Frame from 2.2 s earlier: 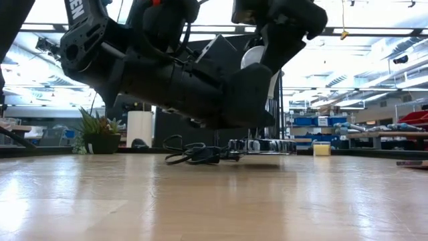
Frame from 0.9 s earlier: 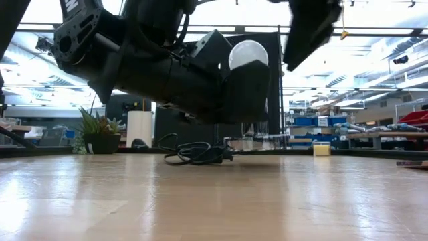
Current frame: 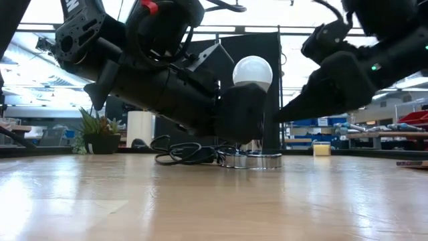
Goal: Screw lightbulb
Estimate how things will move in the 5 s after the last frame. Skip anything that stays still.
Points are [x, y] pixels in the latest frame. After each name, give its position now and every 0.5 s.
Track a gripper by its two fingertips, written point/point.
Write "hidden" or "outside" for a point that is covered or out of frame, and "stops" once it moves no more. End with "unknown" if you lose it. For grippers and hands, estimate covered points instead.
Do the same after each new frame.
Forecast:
white lightbulb: [252, 82] [252, 82] [251, 82] [251, 82] [253, 82] [257, 82] [261, 81] stops
chrome lamp base with socket: [251, 147] [253, 148] [254, 148] [255, 148] [256, 148] [258, 148] stops
black coiled power cord: [188, 153] [189, 153] [190, 153] [191, 153] [191, 153] [193, 153] [195, 153] stops
robot's left gripper: [245, 134]/[260, 136] [246, 135]/[262, 137] [249, 137]/[264, 138] [246, 142]/[266, 144] [247, 141]/[267, 143] [249, 140]/[263, 142] [254, 140]/[268, 143] stops
robot's right gripper: [273, 119]/[274, 120] [268, 119]/[267, 120] [268, 112]/[262, 116] [283, 121]/[276, 127] [289, 107]/[282, 116] [285, 82]/[274, 91] [292, 76]/[267, 83] [282, 80]/[251, 87] [276, 78]/[241, 85] [267, 88]/[235, 91] [274, 100]/[246, 102]

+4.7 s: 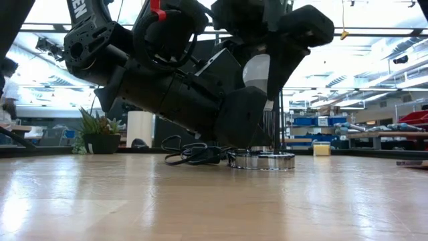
robot's right gripper: [272, 99]/[241, 101] [272, 100]/[248, 102] [259, 99]/[249, 104] [247, 99]/[253, 106] [240, 99]/[258, 107] [239, 97]/[257, 107] [246, 79]/[251, 94] [289, 71]/[273, 75] [289, 68]/[261, 70] [290, 96]/[256, 93] [288, 95]/[246, 95]

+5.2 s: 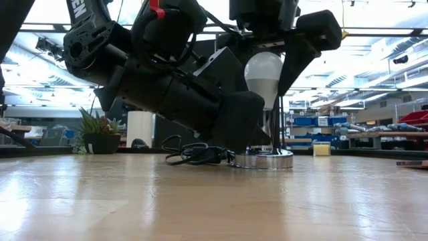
robot's right gripper: [281, 94]/[239, 93] [278, 106]/[247, 105] [271, 104]/[249, 106] [258, 99]/[254, 107] [243, 100]/[258, 109] [235, 100]/[254, 108] [234, 67]/[238, 82] [281, 45]/[265, 61] [312, 67]/[270, 64] [292, 80]/[247, 80] [291, 97]/[240, 94]

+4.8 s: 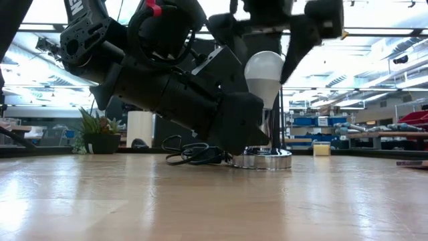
chrome lamp base with socket: [259, 147] [259, 147] [259, 147] [258, 147] [257, 147] [257, 147] [258, 147] [261, 147] [265, 148] [268, 148] [270, 148]
robot's left gripper: [253, 138]/[266, 143] [253, 138]/[266, 143] [253, 138]/[266, 143] [252, 138]/[265, 142] [251, 138]/[265, 142] [250, 139]/[264, 143] [251, 141]/[265, 144] [256, 139]/[269, 143] [259, 141]/[273, 144] [266, 140]/[279, 141] [257, 143]/[271, 144]
robot's right gripper: [282, 83]/[234, 81] [284, 101]/[241, 97] [275, 98]/[250, 100] [254, 95]/[265, 104] [243, 94]/[268, 104] [244, 54]/[260, 73] [290, 28]/[291, 38] [303, 80]/[298, 92] [287, 95]/[278, 105] [278, 106]/[268, 112] [310, 95]/[291, 103]

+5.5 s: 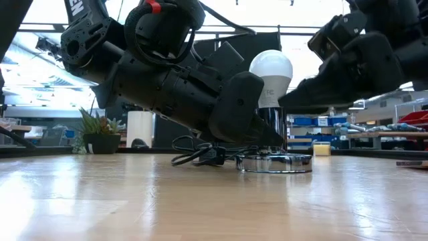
white lightbulb: [271, 78] [266, 80] [270, 77] [270, 75] [269, 78] [265, 80] [261, 82] [272, 76] [261, 81] [267, 72] [260, 69]
chrome lamp base with socket: [273, 148] [267, 148] [273, 148] [273, 148] [270, 148] [266, 148] [262, 148] [274, 148] [262, 148] [273, 144] [272, 134]
black coiled power cord: [203, 153] [201, 153] [205, 153] [205, 153] [201, 153] [198, 153] [196, 153] [202, 153] [195, 153] [201, 153] [208, 153]
robot's left gripper: [267, 144]/[280, 144] [258, 142]/[273, 141] [264, 146]/[278, 146] [266, 144]/[280, 143] [257, 147]/[271, 147] [267, 144]/[280, 144] [254, 144]/[269, 144] [267, 144]/[281, 144] [255, 141]/[270, 141] [268, 142]/[282, 142] [259, 126]/[274, 124]
robot's right gripper: [279, 103]/[270, 110] [324, 97]/[296, 112] [288, 113]/[281, 116] [288, 98]/[274, 106] [318, 87]/[303, 95] [288, 83]/[275, 92] [322, 76]/[301, 88] [290, 84]/[276, 97] [336, 62]/[303, 87] [292, 81]/[277, 94] [313, 69]/[289, 88]

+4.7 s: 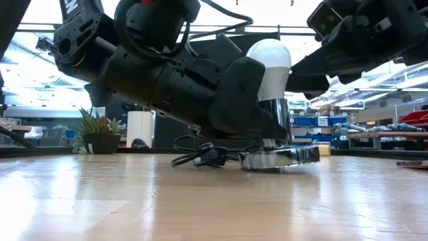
white lightbulb: [270, 69] [263, 68] [269, 65] [269, 63] [272, 60] [275, 59] [275, 59] [272, 60] [266, 62] [260, 65] [257, 65]
chrome lamp base with socket: [277, 143] [276, 136] [281, 136] [282, 133] [288, 133] [292, 132] [292, 132] [288, 130] [279, 127] [269, 124] [266, 124]
black coiled power cord: [204, 153] [211, 153] [215, 153] [217, 153] [220, 154] [223, 154] [224, 154] [222, 154] [215, 153] [209, 152] [207, 152]
robot's left gripper: [269, 136]/[283, 135] [263, 127]/[278, 125] [275, 129]/[289, 127] [276, 126]/[290, 123] [275, 125]/[289, 122] [286, 127]/[298, 123] [285, 127]/[298, 123] [285, 126]/[297, 122] [274, 130]/[288, 127] [257, 124]/[272, 121] [254, 117]/[271, 115]
robot's right gripper: [293, 71]/[276, 86] [308, 95]/[291, 105] [294, 67]/[273, 84] [287, 46]/[262, 70] [276, 58]/[249, 79] [286, 48]/[251, 75] [270, 51]/[243, 72] [263, 56]/[244, 72] [251, 65]/[242, 79] [245, 69]/[250, 80] [237, 72]/[247, 81]

